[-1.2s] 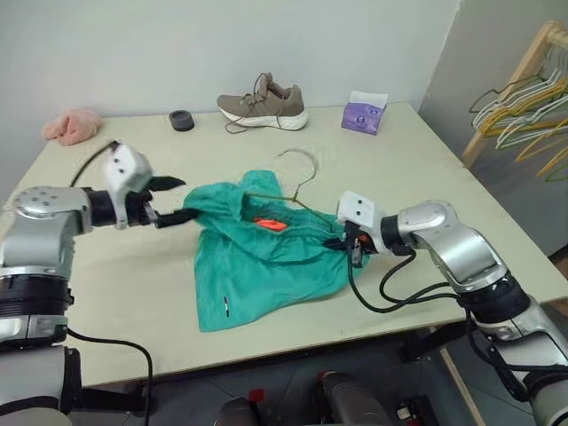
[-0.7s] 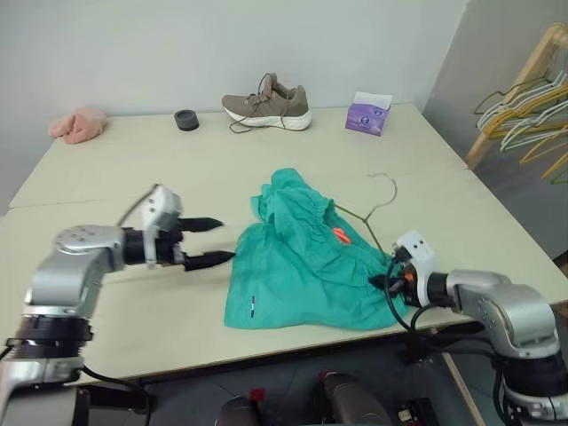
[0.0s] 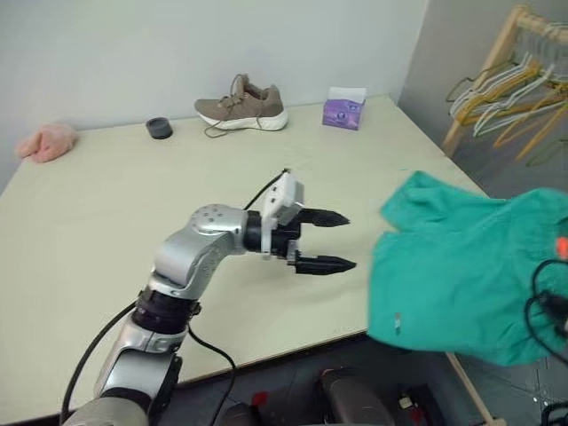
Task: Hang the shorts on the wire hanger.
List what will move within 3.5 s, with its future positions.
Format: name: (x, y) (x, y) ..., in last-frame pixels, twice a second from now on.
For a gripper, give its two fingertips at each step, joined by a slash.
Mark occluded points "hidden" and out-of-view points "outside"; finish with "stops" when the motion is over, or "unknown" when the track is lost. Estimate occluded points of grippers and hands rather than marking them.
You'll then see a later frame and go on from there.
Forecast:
teal green shorts: (479, 271) (521, 245) (534, 232) (531, 231) (530, 240) (536, 258) (541, 277) (536, 312)
left gripper: (351, 222)/(357, 264) (385, 193)/(396, 241) (409, 170)/(423, 219) (423, 162)/(434, 213) (411, 163)/(423, 212) (393, 166)/(406, 210) (374, 168)/(390, 209) (320, 162)/(344, 193)
right gripper: (538, 300)/(541, 296) outside outside outside outside outside (534, 96)/(566, 111) (449, 141)/(493, 147)

